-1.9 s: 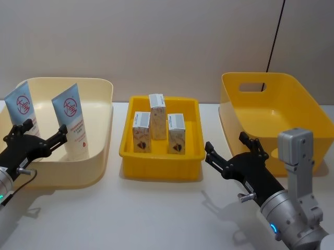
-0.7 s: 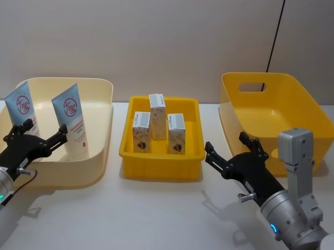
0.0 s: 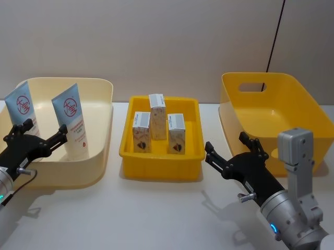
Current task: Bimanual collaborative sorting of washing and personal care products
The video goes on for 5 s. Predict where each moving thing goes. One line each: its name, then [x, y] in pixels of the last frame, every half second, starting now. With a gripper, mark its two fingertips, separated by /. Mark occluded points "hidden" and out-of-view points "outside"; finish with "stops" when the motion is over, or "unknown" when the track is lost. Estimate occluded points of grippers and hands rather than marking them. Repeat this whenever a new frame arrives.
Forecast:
left gripper: [29, 122]/[64, 128] [29, 122]/[64, 128] [29, 122]/[64, 128] [29, 122]/[64, 128] [30, 122]/[64, 128] [34, 120]/[68, 127] [40, 119]/[73, 125] [47, 117]/[79, 123] [53, 115]/[83, 121] [58, 114]/[86, 119] [63, 113]/[87, 117]

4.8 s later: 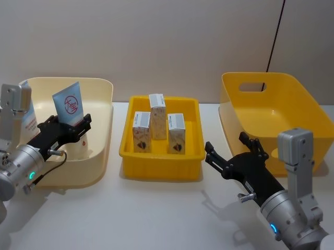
blue and white tube: [73, 120] [73, 120] [74, 119] [67, 101] [73, 85] [103, 91] [134, 98] [159, 109] [168, 113] [170, 114] [171, 114]
left gripper: [62, 113]/[88, 117] [66, 113]/[86, 116] [71, 113]/[83, 116] [65, 95]/[79, 97] [70, 81]/[85, 82] [101, 86]/[116, 89] [133, 93]/[147, 98] [159, 104]/[173, 109] [169, 108]/[182, 114] [171, 109]/[185, 115] [172, 110]/[185, 116]
right gripper: [208, 145]/[243, 135] [208, 145]/[243, 135] [208, 145]/[243, 135] [208, 145]/[243, 135] [208, 145]/[243, 135] [208, 145]/[243, 135] [208, 145]/[243, 135] [206, 145]/[240, 134] [201, 149]/[232, 134] [193, 150]/[221, 133] [174, 146]/[201, 128]

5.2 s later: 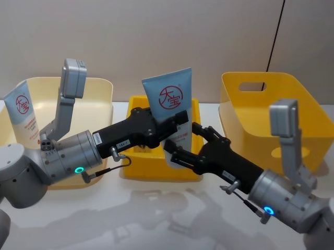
blue and white tube: [171, 115] [173, 114] [174, 114] [176, 113] [180, 111] [183, 110] [212, 101] [251, 86] [284, 67] [289, 74] [286, 100]
left gripper: [172, 110]/[186, 116] [171, 109]/[185, 115] [171, 108]/[185, 115] [170, 107]/[186, 116] [168, 105]/[188, 119] [167, 103]/[191, 123] [172, 101]/[192, 123] stops
right gripper: [167, 144]/[194, 127] [159, 144]/[183, 128] [151, 143]/[172, 129] [148, 142]/[166, 129] [152, 141]/[169, 129] [155, 140]/[173, 128] [185, 131]/[202, 119] [219, 109]/[241, 103] [253, 88]/[276, 85] [269, 79]/[297, 79] [264, 90]/[298, 88]

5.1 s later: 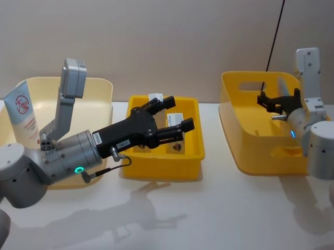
blue and white tube: [285, 106] [258, 122] stops
left gripper: [173, 101]/[192, 123] [173, 101]/[192, 123] [173, 101]/[192, 123] [173, 101]/[192, 123] [168, 105]/[188, 126] [151, 112]/[176, 133] [129, 116]/[158, 136] [107, 120]/[139, 138] [88, 123]/[123, 140] [78, 123]/[114, 140] [74, 122]/[111, 140]
right gripper: [262, 93]/[297, 91] [260, 99]/[293, 96] [260, 97]/[294, 95] [260, 83]/[295, 80] [255, 87]/[290, 84] [241, 102]/[275, 98] [229, 118]/[263, 111] [217, 133]/[252, 124] [208, 145]/[242, 135] [207, 146]/[241, 136] [199, 142]/[232, 132]

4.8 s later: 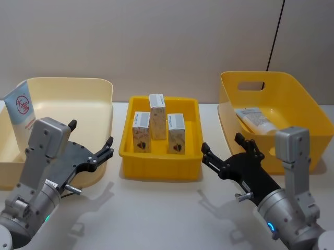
small white and beige carton: [176, 133] [176, 133] [176, 133] [176, 133] [176, 133] [176, 133] [175, 133] [172, 132] [174, 124] [190, 98] [223, 68]
right gripper: [205, 145]/[239, 136] [190, 137]/[223, 127] [176, 129]/[208, 117] [168, 125]/[199, 113] [162, 128]/[194, 117] [158, 133]/[189, 123] [159, 133]/[185, 125] [162, 132]/[181, 127] [166, 125]/[183, 120] [182, 98]/[200, 95] [214, 67]/[235, 66]

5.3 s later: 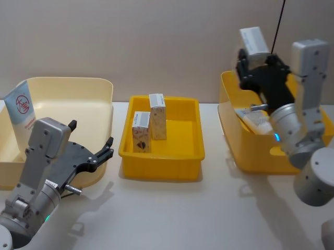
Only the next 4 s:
small white and beige carton: [252, 55] [279, 72] [274, 98] [262, 117] [256, 121] [252, 122] stops
right gripper: [242, 53]/[265, 54] [271, 70]/[292, 72] [266, 95]/[286, 96] [256, 105]/[280, 106] [251, 102]/[280, 103] [248, 96]/[282, 97] [246, 90]/[283, 90] [238, 97]/[275, 94] [221, 123]/[257, 116]

